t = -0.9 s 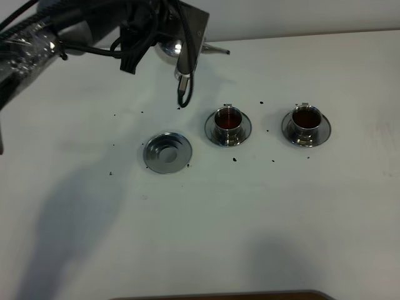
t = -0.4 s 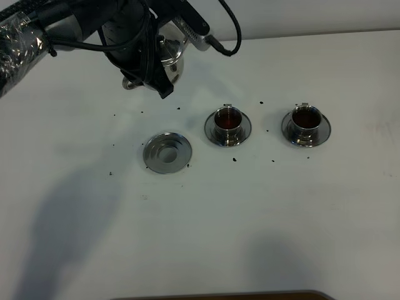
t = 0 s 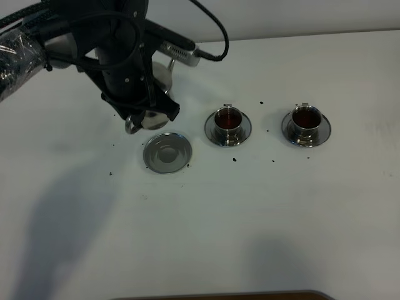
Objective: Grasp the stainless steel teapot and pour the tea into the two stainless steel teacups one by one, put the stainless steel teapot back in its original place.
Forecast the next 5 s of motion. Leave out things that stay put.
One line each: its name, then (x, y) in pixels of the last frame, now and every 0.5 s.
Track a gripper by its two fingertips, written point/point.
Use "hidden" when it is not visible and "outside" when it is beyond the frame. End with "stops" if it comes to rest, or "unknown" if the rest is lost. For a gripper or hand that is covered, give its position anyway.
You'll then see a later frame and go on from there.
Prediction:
stainless steel teapot: (149, 95) (151, 122) (161, 129) (162, 134) stops
black robot gripper: (128, 118)/(137, 121) (134, 146)/(142, 149) (144, 154)/(152, 157) (144, 158)/(153, 161) (144, 161)/(154, 164) (140, 162)/(156, 166) (111, 169)/(134, 177) (40, 254)/(68, 257) outside outside outside

